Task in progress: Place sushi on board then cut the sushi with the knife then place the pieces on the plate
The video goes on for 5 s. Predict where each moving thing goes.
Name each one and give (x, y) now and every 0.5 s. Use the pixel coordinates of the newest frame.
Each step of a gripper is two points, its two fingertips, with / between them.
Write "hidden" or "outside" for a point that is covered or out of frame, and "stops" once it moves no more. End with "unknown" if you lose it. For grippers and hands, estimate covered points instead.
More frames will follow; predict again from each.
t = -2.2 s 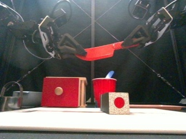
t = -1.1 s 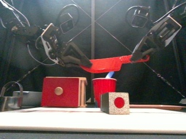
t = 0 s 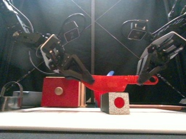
red plastic knife: (117, 82) (117, 90) (118, 98) (116, 101) (114, 92) (115, 77) (117, 78) (117, 84) (118, 93) (119, 97) (121, 85)
left gripper: (94, 82)/(92, 82) (93, 91)/(91, 90) (92, 99)/(90, 98) (90, 102)/(89, 101) (90, 93)/(88, 93) (91, 78)/(89, 78) (91, 79)/(89, 79) (91, 85)/(89, 84) (92, 94)/(90, 93) (92, 99)/(90, 97) (93, 82)/(91, 81)
right gripper: (139, 84)/(138, 82) (140, 92)/(139, 90) (141, 100)/(140, 98) (139, 103)/(137, 101) (137, 95)/(135, 93) (141, 79)/(138, 78) (144, 81)/(141, 79) (144, 87)/(141, 85) (146, 96)/(143, 94) (148, 101)/(144, 99) (149, 91)/(146, 89)

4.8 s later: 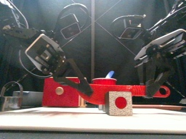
red plastic knife: (120, 93) (123, 73) (122, 65) (123, 74) (123, 77) (123, 78) (124, 79) (124, 79) (125, 78) (125, 80) (125, 84)
left gripper: (92, 94)/(90, 93) (95, 64)/(93, 65) (95, 64)/(92, 64) (95, 78)/(93, 77) (95, 82)/(93, 81) (95, 82)/(92, 81) (95, 82)/(92, 82) (95, 81)/(92, 80) (95, 79)/(92, 79) (94, 80)/(92, 79) (94, 85)/(92, 84)
right gripper: (149, 97)/(145, 95) (150, 83)/(146, 82) (152, 67)/(147, 67) (153, 72)/(149, 72) (154, 75)/(149, 75) (154, 76)/(150, 76) (154, 77)/(150, 77) (155, 79)/(150, 78) (155, 80)/(151, 80) (155, 82)/(151, 81) (156, 88)/(152, 87)

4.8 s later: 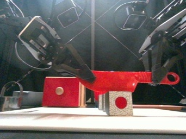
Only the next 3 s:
red plastic knife: (125, 80) (125, 90) (126, 99) (126, 89) (124, 74) (119, 63) (133, 55)
toy sushi piece with red dot: (120, 103) (120, 103) (121, 103) (124, 104) stops
left gripper: (94, 80)/(92, 80) (94, 91)/(92, 90) (95, 101)/(92, 100) (94, 87)/(92, 86) (95, 64)/(92, 68) (97, 28)/(95, 44) (84, 26)/(83, 40)
right gripper: (155, 84)/(151, 83) (157, 93)/(152, 92) (160, 102)/(155, 100) (157, 95)/(152, 93) (153, 83)/(148, 82) (151, 74)/(146, 73) (163, 61)/(158, 62)

